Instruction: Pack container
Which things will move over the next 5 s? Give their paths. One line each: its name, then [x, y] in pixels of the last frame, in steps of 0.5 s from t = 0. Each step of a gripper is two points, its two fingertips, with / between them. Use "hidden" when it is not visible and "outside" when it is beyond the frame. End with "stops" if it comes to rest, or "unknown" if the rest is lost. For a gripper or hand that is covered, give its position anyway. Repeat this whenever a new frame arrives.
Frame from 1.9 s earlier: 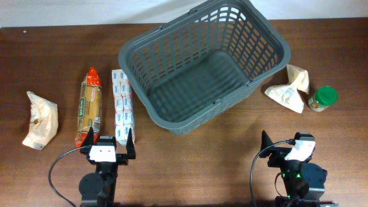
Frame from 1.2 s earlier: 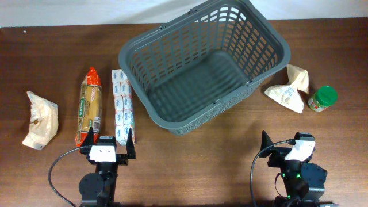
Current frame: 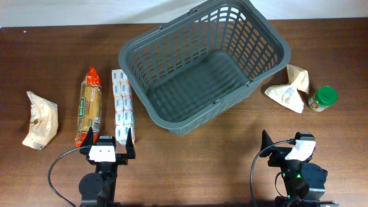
grey plastic basket: [205, 66] [205, 66] [205, 66] [205, 66] [205, 66] [205, 65] [204, 59] [206, 56] [208, 55] stops
robot's left gripper: [97, 128]/[129, 129] [82, 125]/[119, 126] [79, 58]/[123, 69] [129, 69]/[129, 69] [189, 115]/[189, 115] [197, 138]/[197, 138] [194, 133]/[194, 133] [166, 108]/[166, 108] [157, 102]/[157, 102] [83, 80]/[85, 80] [90, 87]/[121, 87]
robot's right gripper: [266, 131]/[295, 134] [267, 129]/[294, 132] [286, 96]/[320, 105] [291, 50]/[293, 50] [264, 50]/[265, 50] [263, 53]/[263, 53] [264, 64]/[264, 64] [257, 76]/[257, 76] [259, 76]/[259, 76] [312, 54]/[312, 54] [361, 57]/outside

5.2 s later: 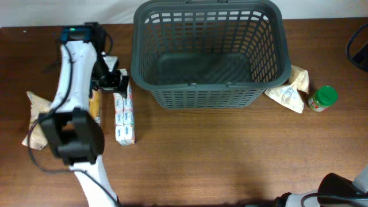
tissue multipack: [123, 107] [124, 105] [117, 106] [147, 71] [177, 35] [190, 53] [194, 60] [196, 63] stops
orange spaghetti packet: [89, 110] [89, 110] [89, 110] [89, 110] [89, 110] [89, 110] hidden [89, 110] [89, 110] [90, 109] [90, 81]
robot's left gripper: [98, 97]/[126, 96] [109, 101]/[132, 100] [118, 101]/[120, 101] [85, 15]/[89, 16] [184, 10]/[184, 14] [197, 48]/[197, 55] [175, 21]/[193, 48] [56, 37]/[96, 40] [73, 98]/[100, 97] [90, 112]/[99, 112] [86, 83]/[88, 83]
robot's right gripper: [361, 57]/outside [361, 57]/outside [361, 57]/outside [360, 58]/outside [358, 62]/outside [354, 68]/outside [354, 68]/outside [352, 68]/outside stops

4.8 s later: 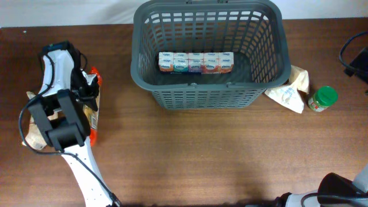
orange spaghetti packet: [91, 108] [87, 41] [124, 55] [161, 68] [198, 82] stops
beige pouch: [41, 120] [41, 120] [41, 120] [41, 120] [41, 120] [41, 120] [41, 120] [40, 119] [37, 118] [105, 80] [190, 34]
robot's left gripper: [93, 109]/[94, 109] [95, 24]/[97, 25] [189, 26]/[189, 28] [201, 66]/[201, 82] [146, 6]/[174, 31] outside/[45, 54] [12, 114]/[43, 104] [37, 125]/[62, 116] [50, 124]/[50, 124] [23, 39]/[23, 39] [163, 13]/[163, 13]

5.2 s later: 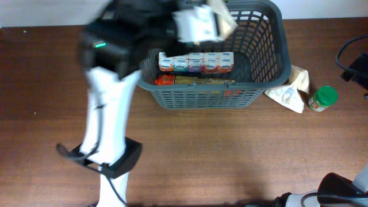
beige pouch: [219, 19] [230, 46] [224, 64] stops
green-lidded jar: [323, 99] [323, 99] [323, 99] [323, 99] [323, 99] [323, 99] [323, 99] [323, 99] [320, 96] [294, 62] [267, 28]
robot's left gripper: [203, 26]/[203, 26] [226, 58]/[226, 75] outside/[140, 3] [32, 42]/[69, 37] stops
robot's right gripper: [347, 76]/outside [341, 80]/outside [346, 71]/outside [334, 87]/[361, 108] [318, 85]/[338, 106] [324, 84]/[341, 107] [324, 86]/[340, 109] [315, 94]/[330, 115] [314, 96]/[327, 114] [317, 97]/[328, 110] [289, 14]/[309, 19]

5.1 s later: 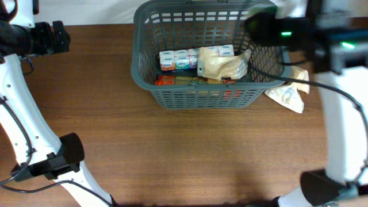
green-lidded jar: [260, 18] hidden [217, 82] stops
twisted cream pouch: [290, 89] [290, 89] [290, 89] [290, 89] [290, 89] [284, 96] [306, 56] [247, 27] [194, 36] [189, 53] [184, 70]
robot's right gripper: [242, 26]/[261, 26] [207, 73]/[224, 70] [218, 47]/[247, 44] [345, 19]/outside [284, 79]/[305, 94] [279, 93]/[279, 94] [324, 49]/[324, 49] [237, 10]/[237, 10] [174, 59]/[174, 59] [164, 68]/[192, 64] [274, 12]/[309, 21]

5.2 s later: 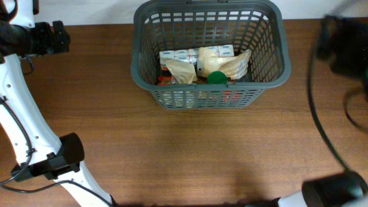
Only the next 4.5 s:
robot's left gripper: [33, 44]/[69, 38] [33, 44]/[69, 38] [33, 44]/[69, 38] [33, 44]/[69, 38] [33, 44]/[69, 38] [33, 44]/[69, 38] [33, 44]/[69, 38] [33, 44]/[69, 38] [71, 54]/[109, 57] [79, 87]/[124, 100]
robot's right gripper: [328, 22]/outside outside [326, 141]/[363, 157] [305, 101]/[347, 102] [295, 113]/[324, 124] [284, 119]/[310, 129] [281, 119]/[307, 128] stops

